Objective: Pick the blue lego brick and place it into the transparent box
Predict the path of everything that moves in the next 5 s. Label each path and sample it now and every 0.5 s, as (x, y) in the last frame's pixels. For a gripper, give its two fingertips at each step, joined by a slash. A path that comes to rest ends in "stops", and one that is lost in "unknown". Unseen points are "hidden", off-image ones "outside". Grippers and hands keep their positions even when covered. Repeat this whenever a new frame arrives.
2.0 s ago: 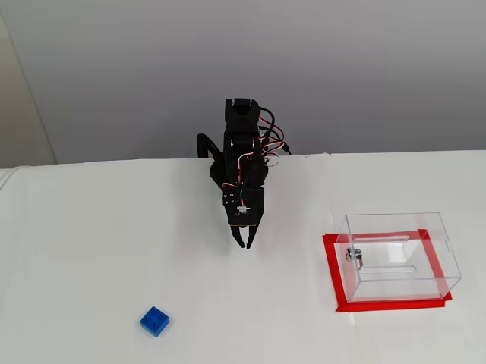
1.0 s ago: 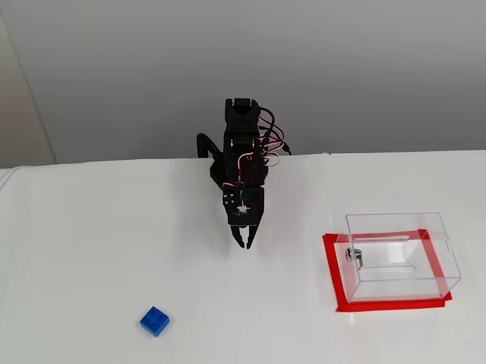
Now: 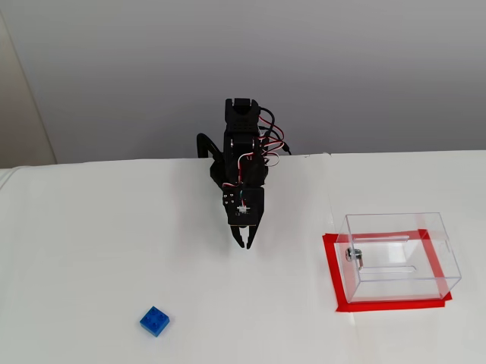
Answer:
black robot gripper: (243, 247)/(248, 248) (243, 247)/(248, 248) (243, 247)/(248, 248) (243, 247)/(248, 248) (243, 247)/(248, 248) (248, 247)/(253, 248) (252, 246)/(257, 247) (256, 240)/(262, 241) (260, 236)/(266, 237) (262, 244)/(268, 245) (242, 250)/(248, 251)

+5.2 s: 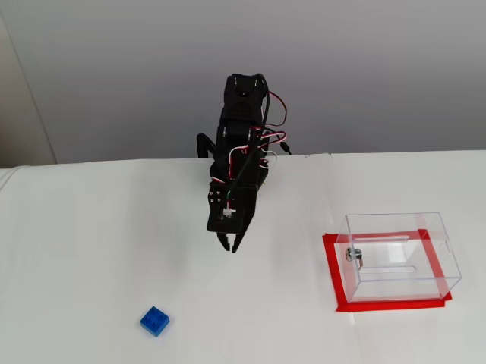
black robot gripper: (228, 250)/(234, 252) (194, 247)/(199, 250) (182, 251)/(187, 254) (164, 258)/(185, 268) (150, 278)/(178, 289) (148, 293)/(176, 304) (145, 309)/(174, 319) (143, 316)/(170, 326) (141, 322)/(164, 331) stops

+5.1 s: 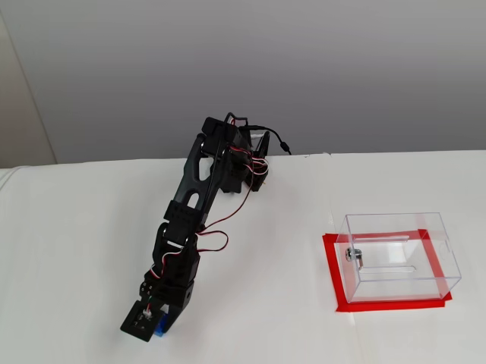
blue lego brick: (155, 322) (175, 302) (195, 279) (226, 257) (306, 246) (359, 226) (389, 219) (404, 221) (418, 224) (417, 247) (416, 270)
black robot gripper: (142, 323)/(164, 331) (161, 303)/(186, 310) (180, 281)/(208, 286) (210, 262)/(241, 263) (292, 254)/(320, 245) (351, 236)/(370, 221) (384, 230)/(399, 213) (399, 232)/(413, 215) (415, 234)/(427, 217) (412, 238)/(427, 217) (409, 241)/(427, 217)

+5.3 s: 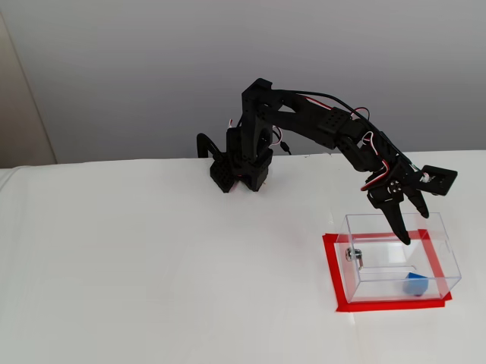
black robot gripper: (408, 243)/(427, 218) (417, 229)/(426, 219) (390, 222)/(395, 220) (332, 224)/(338, 222) (280, 229)/(286, 229) (254, 238)/(260, 238) (248, 244)/(253, 245) (246, 247)/(251, 248) stops

